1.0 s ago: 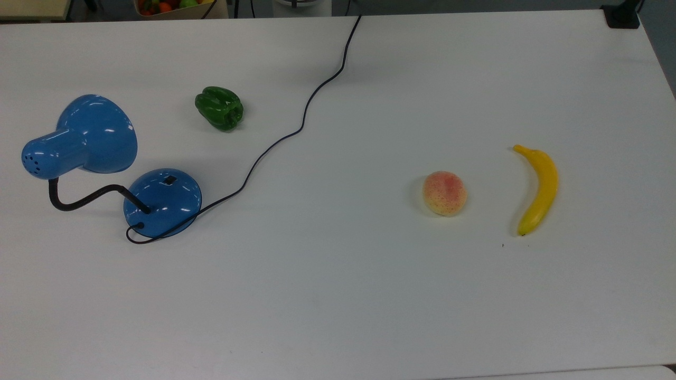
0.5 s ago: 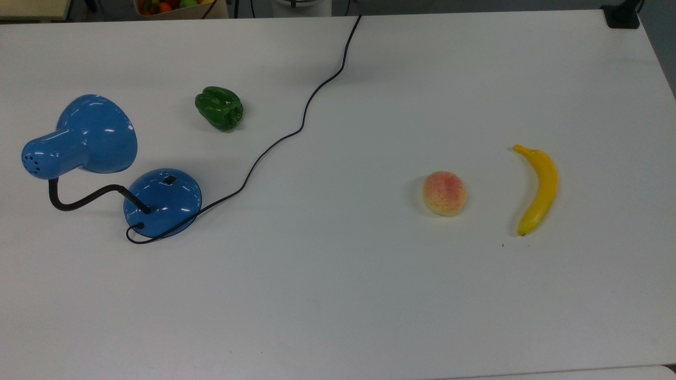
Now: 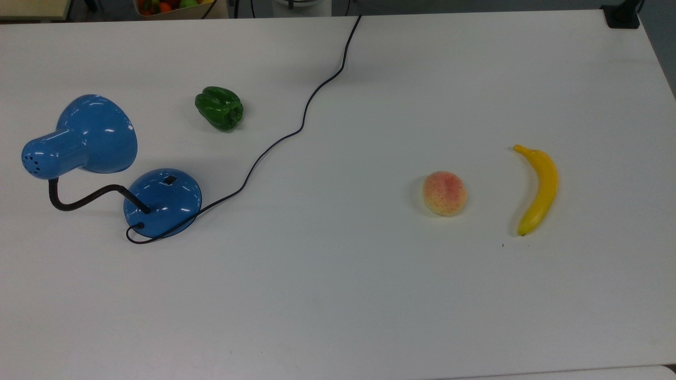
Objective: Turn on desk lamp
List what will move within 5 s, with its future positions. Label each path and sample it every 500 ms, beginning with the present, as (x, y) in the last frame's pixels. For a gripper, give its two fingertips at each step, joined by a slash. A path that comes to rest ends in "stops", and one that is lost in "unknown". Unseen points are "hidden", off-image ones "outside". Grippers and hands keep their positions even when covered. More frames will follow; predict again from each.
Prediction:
gripper: (233, 2)/(288, 4) (257, 8)/(265, 8) (258, 9)/(259, 9) (226, 39)/(227, 39) (205, 89)/(205, 90) (183, 126)/(183, 126) (181, 149)/(181, 150) (171, 164)/(171, 164) (163, 174)/(164, 174) (164, 176)/(164, 176) (165, 180)/(165, 180)

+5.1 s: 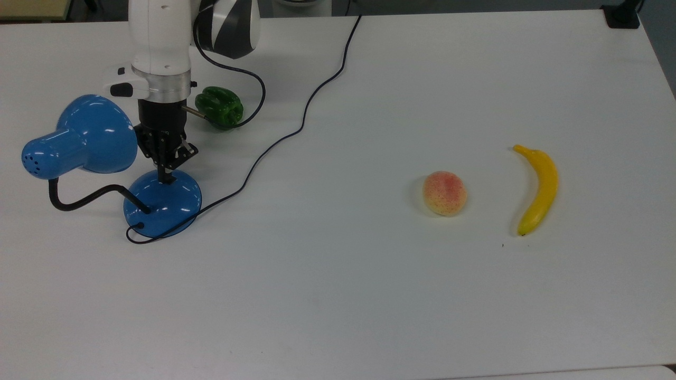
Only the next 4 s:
gripper: (165, 181)/(166, 181) (166, 181)/(166, 181) (165, 184)/(166, 184) (165, 184)/(166, 184) (172, 170)/(173, 170) (229, 140)/(229, 140) (268, 94)/(269, 94) (248, 36)/(260, 36) (228, 21)/(284, 23)

